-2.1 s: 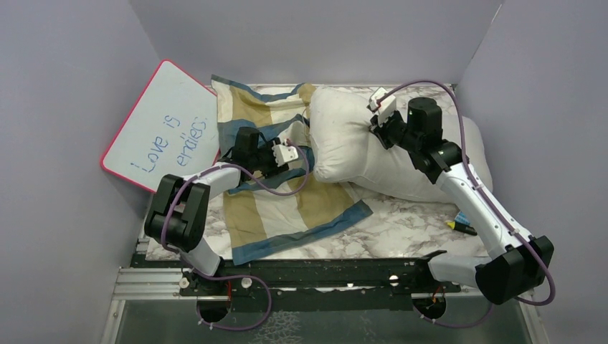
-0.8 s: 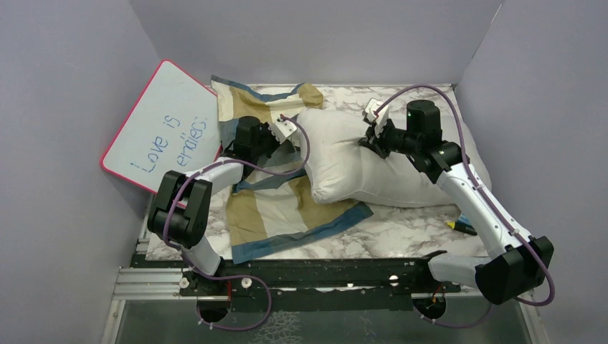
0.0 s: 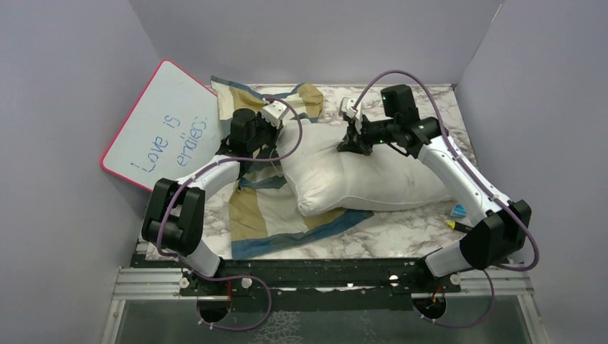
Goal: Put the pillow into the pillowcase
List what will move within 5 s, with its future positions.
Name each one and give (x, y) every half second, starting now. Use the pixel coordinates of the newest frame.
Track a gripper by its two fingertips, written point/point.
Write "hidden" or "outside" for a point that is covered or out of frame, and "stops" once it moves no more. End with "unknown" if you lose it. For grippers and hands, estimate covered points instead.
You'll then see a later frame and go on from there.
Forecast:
white pillow: (372, 167) (368, 166) (362, 167) (359, 166) (359, 161) (364, 160) (371, 159) stops
blue, tan and cream pillowcase: (276, 172) (276, 170) (274, 169) (273, 166) (272, 162) (273, 161) stops
robot's left gripper: (285, 127)/(285, 127) (286, 124)/(286, 124) (288, 123)/(288, 123) (288, 122)/(288, 122) (286, 127)/(286, 127) (283, 130)/(288, 133) (264, 146)/(278, 155) (261, 140)/(273, 149) (273, 138)/(273, 138) (283, 157)/(283, 157) (281, 158)/(281, 158)
robot's right gripper: (337, 148)/(337, 147) (331, 146)/(331, 146) (315, 154)/(315, 154) (312, 162)/(312, 162) (317, 142)/(317, 142) (326, 141)/(326, 140) (331, 138)/(331, 138) (331, 139)/(331, 139) (328, 135)/(328, 134) (319, 139)/(329, 132) (309, 173)/(317, 145)

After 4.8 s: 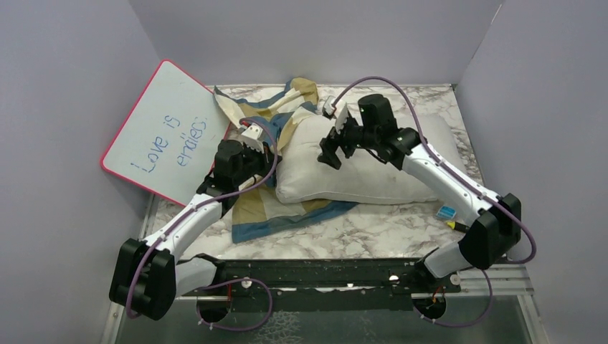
white pillow: (371, 160) (371, 160) (371, 158) (371, 156) (380, 155) (383, 155) (388, 156) stops
blue, tan and cream pillowcase: (277, 163) (277, 163) (276, 158) (275, 153) (282, 141) (286, 136) (293, 133) (298, 130) (295, 132) (295, 133) (301, 132)
robot's left gripper: (282, 157)/(282, 157) (280, 159)/(280, 159) (281, 158)/(281, 158) (284, 157)/(284, 157) (281, 157)/(286, 158) (261, 158)/(280, 166) (280, 156)/(280, 156) (288, 182)/(292, 185) (260, 139)/(281, 150) (287, 151)/(288, 152) (313, 181)/(313, 181)
robot's right gripper: (317, 159)/(330, 136) (291, 192)/(293, 162) (291, 163)/(291, 162) (287, 151)/(288, 151) (303, 130)/(303, 129) (308, 126)/(309, 126) (317, 120)/(318, 120) (320, 113)/(320, 113) (320, 116)/(321, 116) (321, 116)/(321, 116) (323, 109)/(323, 109)

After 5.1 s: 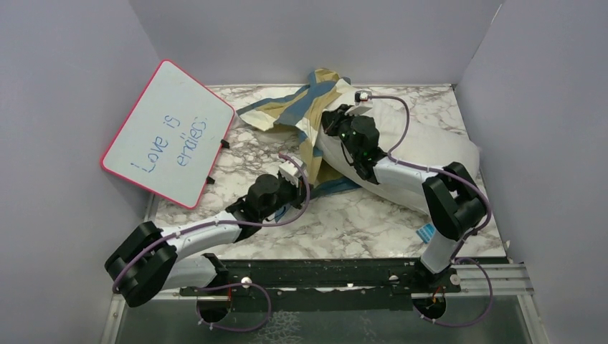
blue, tan and cream pillowcase: (303, 132) (301, 134) (301, 134) (301, 136) (298, 138) (297, 139) (293, 143) (287, 148) stops
robot's left gripper: (314, 186)/(314, 186) (313, 188)/(317, 189) (299, 176)/(316, 183) (289, 118)/(308, 124) (311, 132)/(316, 135) (311, 136)/(311, 136) (321, 138)/(321, 138) (320, 158)/(322, 159) (296, 174)/(314, 179) (303, 186)/(307, 187) (305, 185)/(305, 185)
robot's right gripper: (322, 110)/(322, 110) (316, 119)/(329, 116) (326, 124)/(347, 107) (335, 123)/(350, 112) (337, 133)/(337, 133) (336, 134)/(336, 134) (336, 133)/(337, 133) (338, 130)/(338, 130) (339, 125)/(342, 125) (333, 141)/(348, 125) (327, 174)/(335, 148)

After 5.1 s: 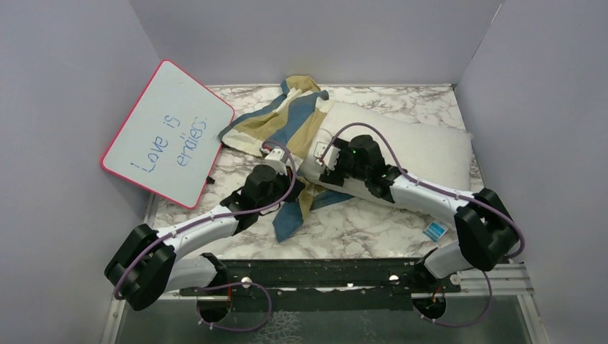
white pillow: (389, 160) (381, 150) (376, 145) (374, 143) (374, 144) (377, 148) (376, 152) (375, 153) (375, 153) (369, 160) (359, 170)
blue, tan and cream pillowcase: (287, 147) (288, 146) (288, 141) (293, 129) (293, 126) (292, 133) (289, 139) (289, 142) (291, 145) (285, 157) (271, 175)
robot's left gripper: (305, 185)/(305, 185) (315, 158)/(315, 158) (332, 156)/(337, 160) (307, 155)/(325, 167) (295, 157)/(320, 168) (322, 169)/(322, 169) (324, 192)/(329, 194) (315, 172)/(331, 179) (302, 166)/(321, 174) (272, 132)/(292, 135) (280, 123)/(297, 128)
robot's right gripper: (325, 170)/(332, 148) (324, 119)/(324, 119) (323, 108)/(323, 107) (331, 92)/(331, 92) (329, 98)/(330, 98) (329, 107)/(329, 107) (320, 136)/(322, 135) (333, 114)/(349, 107) (343, 104)/(357, 99) (337, 122)/(338, 122) (320, 136)/(321, 136)

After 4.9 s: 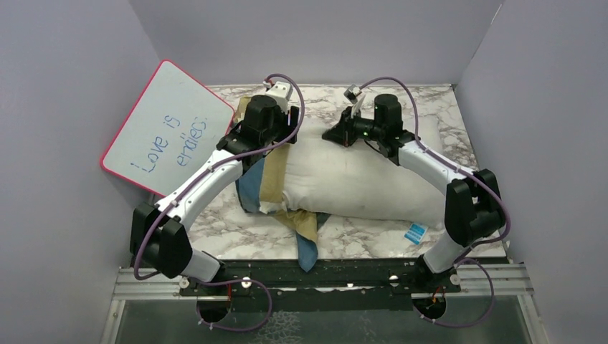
white pillow: (359, 170) (359, 170) (359, 172) (362, 173) (372, 170) (373, 165) (374, 166) (376, 168) (379, 170) (374, 166) (375, 166)
blue, tan and cream pillowcase: (272, 175) (270, 177) (270, 175) (277, 167) (290, 147) (292, 141) (291, 141) (290, 140) stops
robot's left gripper: (279, 122)/(297, 126) (281, 123)/(287, 126) (309, 124)/(309, 124) (319, 128)/(320, 129) (288, 125)/(303, 131) (283, 134)/(298, 140) (286, 123)/(301, 129) (316, 132)/(316, 132) (316, 156)/(320, 158) (289, 157)/(307, 161) (279, 184)/(297, 186)
robot's right gripper: (323, 136)/(323, 135) (318, 136)/(318, 136) (317, 138)/(317, 138) (322, 131)/(323, 131) (351, 109)/(353, 110) (346, 111)/(359, 110) (329, 116)/(330, 116) (322, 131)/(322, 131) (322, 131)/(322, 131) (327, 128)/(333, 127) (317, 151)/(332, 139)

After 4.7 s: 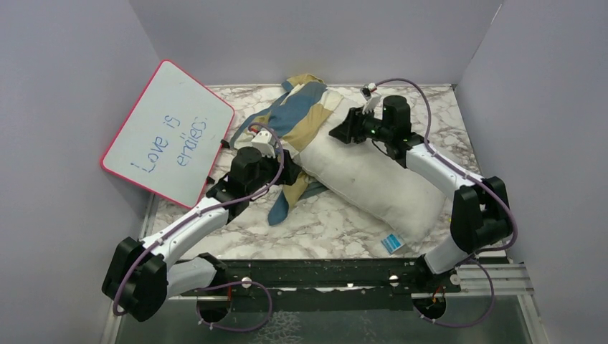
white pillow: (373, 165) (375, 166) (375, 164) (374, 160) (372, 150) (371, 164) (371, 167) (373, 165) (375, 164) (378, 152) (385, 136)
blue, tan and cream pillowcase: (288, 137) (287, 137) (288, 135) (289, 134) (287, 136) (289, 145) (290, 148) (290, 147) (290, 146) (294, 132) (303, 110)
robot's left gripper: (283, 164)/(301, 168) (279, 185)/(297, 187) (292, 188)/(300, 189) (316, 168)/(316, 168) (341, 165)/(341, 165) (344, 134)/(344, 134) (337, 121)/(339, 121) (334, 112)/(348, 119) (342, 124)/(356, 133) (346, 96)/(361, 104) (343, 93)/(360, 101)
robot's right gripper: (330, 133)/(338, 130) (311, 160)/(327, 141) (316, 162)/(329, 143) (324, 125)/(325, 124) (327, 111)/(327, 111) (330, 119)/(332, 119) (327, 106)/(343, 106) (365, 96)/(384, 98) (364, 104)/(383, 106) (385, 95)/(408, 96) (379, 109)/(400, 110)

